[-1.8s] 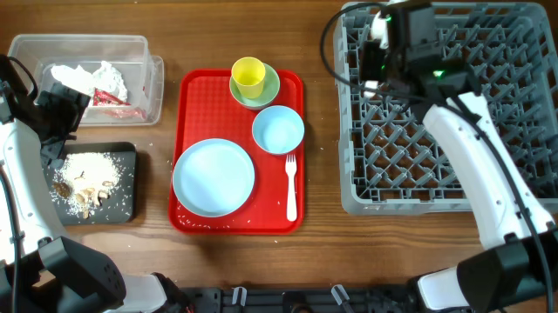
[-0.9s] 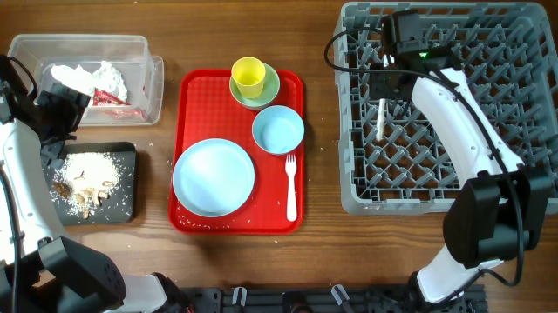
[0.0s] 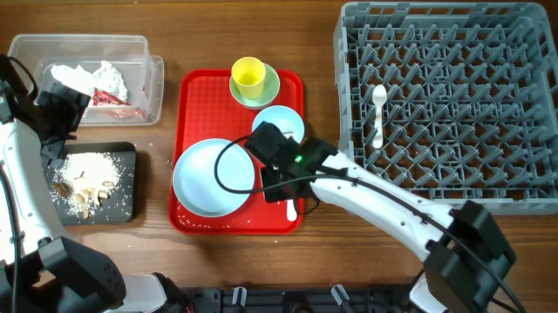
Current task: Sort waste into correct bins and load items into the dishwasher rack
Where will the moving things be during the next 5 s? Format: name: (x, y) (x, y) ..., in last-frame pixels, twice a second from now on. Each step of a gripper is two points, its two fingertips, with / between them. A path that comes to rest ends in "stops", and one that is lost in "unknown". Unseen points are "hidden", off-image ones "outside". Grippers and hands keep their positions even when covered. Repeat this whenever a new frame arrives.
white plastic fork: (291, 187) (291, 187) (288, 187) (281, 191) (279, 191) (279, 191) (279, 191) (281, 191) (285, 192) (287, 191) (288, 183)
robot's right gripper: (272, 189)/(291, 186) (281, 188)/(295, 186) (287, 188)/(288, 188) (306, 147)/(309, 147) (276, 167)/(292, 168) (278, 179)/(293, 180) (275, 179)/(290, 180) (286, 182)/(292, 183) (286, 160)/(296, 161) (282, 175)/(298, 176) (287, 177)/(290, 178)

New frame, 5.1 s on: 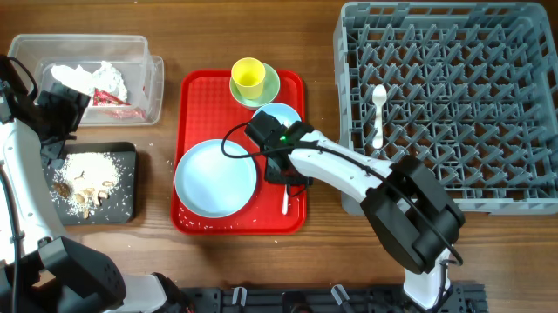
white plastic fork: (288, 182) (312, 154) (368, 101) (398, 101) (385, 126) stops
light blue bowl: (276, 127) (276, 128) (276, 129) (276, 129) (276, 129) (276, 129) (276, 129) hidden (426, 59) (409, 62) (415, 73)
robot's right gripper: (288, 178)/(290, 178) (288, 159)/(289, 159) (387, 72)/(388, 72) (378, 91)/(384, 90) (355, 98)/(369, 96) (247, 112)/(267, 100) (251, 133)/(260, 128) (254, 121)/(254, 121) (403, 47)/(403, 47) (416, 42)/(416, 42) (425, 56)/(426, 58)

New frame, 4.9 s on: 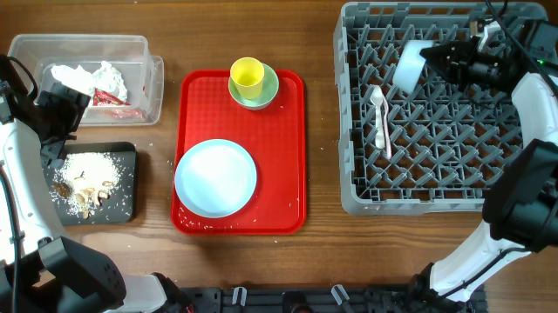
light blue bowl: (412, 66) (427, 99) (426, 102) (426, 102) (426, 102) (426, 102) (426, 102) (426, 102) hidden (426, 102) (426, 102)
light blue plate: (215, 178) (215, 178) (215, 178) (215, 178) (218, 183) (274, 133) (366, 40) (384, 33) (373, 35) (366, 36) (366, 36)
robot's right gripper: (421, 53)/(421, 54) (475, 50)/(486, 62) (391, 53)/(411, 59) (235, 134)/(259, 123) (250, 180)/(259, 176) (277, 139)/(278, 139) (442, 41)/(443, 41) (415, 52)/(416, 52) (339, 25)/(383, 37) (246, 28)/(283, 23) (223, 79)/(240, 66)

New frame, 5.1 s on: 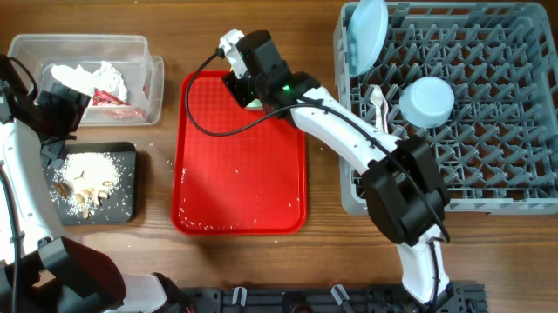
yellow cup: hidden (248, 77) (313, 76) (377, 75) (426, 47) (435, 3) (418, 20) (400, 23) (401, 30) (417, 26) (426, 26)
robot's right gripper: (226, 80)/(240, 69) (236, 91)/(240, 88) (263, 55)/(263, 54) (368, 79)/(368, 79) (454, 34)/(454, 34) outside (433, 9)/(433, 9) (415, 14)/(415, 14) (414, 20)/(414, 20) (445, 17)/(445, 17) (437, 17)/(437, 17)

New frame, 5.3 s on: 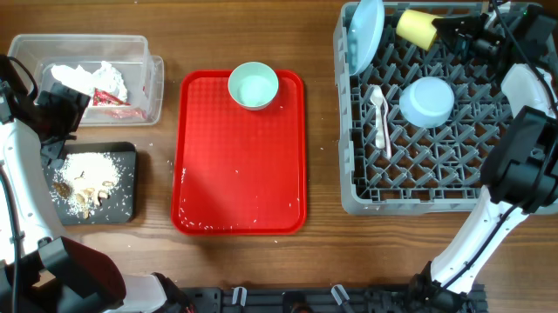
yellow cup: (418, 29) (426, 42) (429, 47) stops
robot's right gripper: (433, 23)/(433, 24) (468, 35)/(467, 48) (483, 5)/(483, 5) (426, 21)/(426, 21) (443, 33)/(444, 33) outside (430, 30)/(430, 30) (438, 20)/(438, 20) (425, 20)/(425, 20) (432, 30)/(432, 30) (449, 32)/(449, 32)

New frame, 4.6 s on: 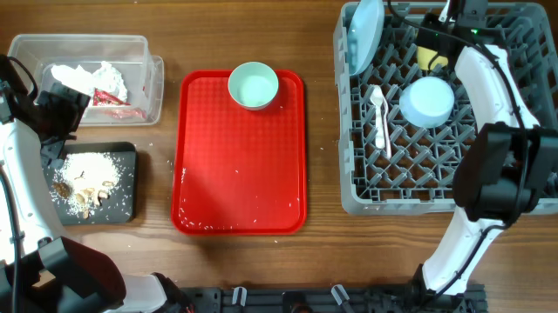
robot's right gripper: (436, 34)/(436, 34) (437, 18)/(438, 18) (425, 34)/(425, 34) (450, 46)/(450, 47) (452, 15)/(453, 15) (437, 37)/(437, 37) (458, 12)/(458, 12) (447, 37)/(447, 37) (446, 38)/(447, 38) (443, 26)/(444, 27) (276, 37)/(299, 26)

